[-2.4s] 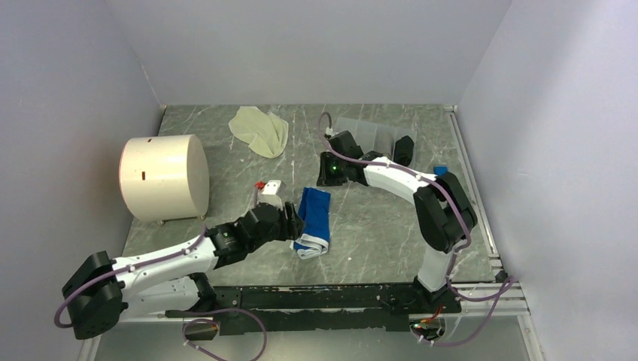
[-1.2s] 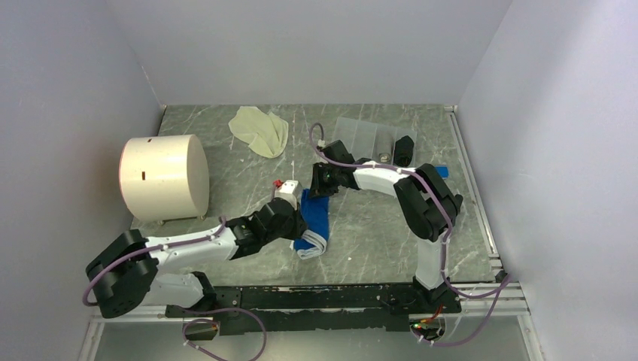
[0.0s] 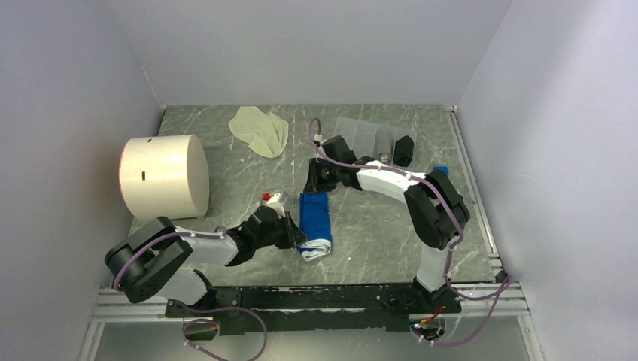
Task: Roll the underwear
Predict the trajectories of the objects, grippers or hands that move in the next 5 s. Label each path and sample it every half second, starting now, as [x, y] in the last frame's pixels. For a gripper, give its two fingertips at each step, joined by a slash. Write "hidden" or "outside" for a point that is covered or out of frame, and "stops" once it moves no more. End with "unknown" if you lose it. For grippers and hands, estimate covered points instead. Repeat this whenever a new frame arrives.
blue underwear with white waistband: [315, 225] [315, 225] [315, 225] [314, 225] [313, 225] [305, 231] [297, 236] [297, 236] [297, 236] [297, 230] [298, 225]
robot's left gripper: [308, 238]/[308, 238] [305, 239]/[306, 239] [298, 231]/[310, 231] [279, 232]/[296, 232] [267, 226]/[287, 226] [250, 227]/[272, 226] [252, 247]/[273, 244] [263, 259]/[273, 257] [269, 258]/[269, 257] [265, 238]/[265, 238] [261, 222]/[261, 222]
robot's right gripper: [305, 192]/[307, 192] [306, 195]/[309, 195] [310, 192]/[322, 190] [325, 231]/[339, 232] [320, 242]/[327, 243] [298, 257]/[304, 259] [298, 250]/[310, 249] [316, 230]/[330, 230] [316, 213]/[330, 212] [297, 196]/[311, 191] [297, 199]/[308, 196]

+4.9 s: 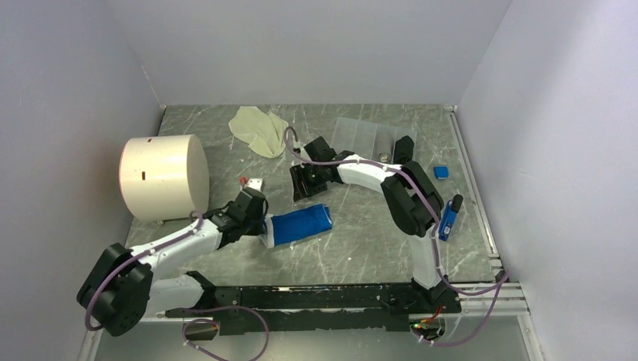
blue underwear with white waistband: [297, 225] [300, 216] [302, 205] stops
robot's left gripper: [259, 225]/[259, 225] [268, 203]/[268, 203] [283, 180]/[283, 180] [274, 166]/[292, 175] [266, 184]/[288, 187] [278, 191]/[292, 190] [281, 182]/[298, 184] [268, 206]/[288, 206] [276, 228]/[293, 226] [293, 235]/[304, 230] [296, 236]/[304, 230]
robot's right gripper: [295, 199]/[307, 196] [310, 200]/[320, 199] [317, 213]/[326, 212] [322, 218]/[334, 218] [320, 218]/[327, 218] [321, 227]/[324, 228] [313, 234]/[323, 236] [312, 227]/[319, 229] stops

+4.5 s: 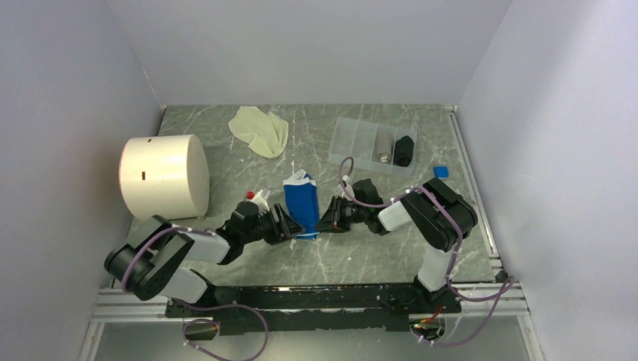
blue underwear with white waistband: [302, 205] [302, 205] [301, 206] [297, 209] [294, 211] [294, 211] [293, 211] [292, 211] [292, 214] stops
robot's left gripper: [294, 235]/[304, 230] [296, 236]/[304, 230] [299, 233]/[300, 232] [290, 236]/[290, 236] [286, 239]/[287, 239] [285, 239]/[286, 238] [285, 239]/[285, 239] [283, 239]/[283, 238] [270, 241]/[284, 232] [269, 245]/[279, 238] [274, 245]/[278, 242]
robot's right gripper: [314, 229]/[315, 230] [314, 229]/[315, 230] [312, 228]/[316, 230] [312, 212]/[321, 205] [304, 249]/[302, 232] [302, 248]/[298, 237] [298, 246]/[297, 241] [294, 242]/[294, 242] stops

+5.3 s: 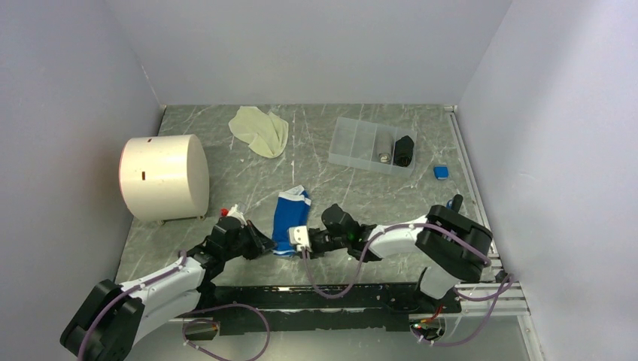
robot's left gripper: [275, 245]/[275, 244] [275, 245]/[276, 244] [275, 244]/[276, 244] [274, 245]/[276, 244] [258, 246]/[274, 236] [252, 245]/[271, 236] [264, 240]/[280, 237] [274, 245]/[287, 243] [277, 241]/[287, 238] [282, 238]/[285, 236] [284, 237]/[286, 236]
robot's right gripper: [292, 254]/[291, 246] [302, 265]/[296, 243] [292, 255]/[289, 245] [290, 248]/[290, 247] [290, 246]/[290, 245] [292, 249]/[293, 249] [298, 243]/[299, 243] [299, 243]/[300, 243] [299, 243]/[300, 243] [299, 241]/[301, 241] [308, 210]/[316, 204]

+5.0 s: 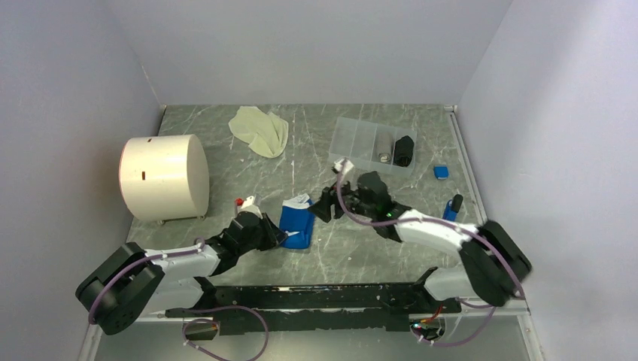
robot's left gripper: [284, 237]/[286, 236] [284, 238]/[286, 237] [283, 238]/[286, 237] [283, 238]/[286, 237] [268, 240]/[284, 234] [268, 248]/[281, 237] [271, 245]/[279, 234] [274, 241]/[280, 234] [278, 237]/[279, 236] [283, 238]/[283, 238] [285, 239]/[285, 239]
robot's right gripper: [308, 209]/[319, 199] [299, 235]/[305, 207] [301, 254]/[298, 239] [299, 246]/[298, 242] [300, 248]/[300, 245] [291, 247]/[292, 244] [292, 247]/[293, 245] [293, 248]/[294, 245] [295, 254]/[296, 249] [300, 260]/[301, 241] [292, 259]/[293, 241]

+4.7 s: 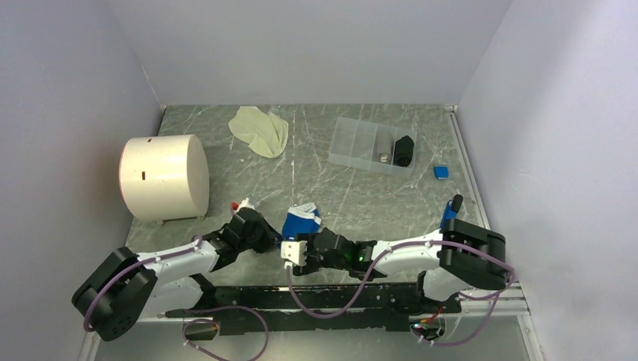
robot's right gripper: [295, 258]/[296, 240] [291, 257]/[291, 242] [291, 255]/[292, 244] [294, 250]/[294, 249] [289, 251]/[289, 249] [294, 245]/[295, 244] [293, 244]/[295, 243] [296, 244]/[303, 239] [313, 211]/[333, 197] [298, 250]/[303, 238] [294, 246]/[297, 237]

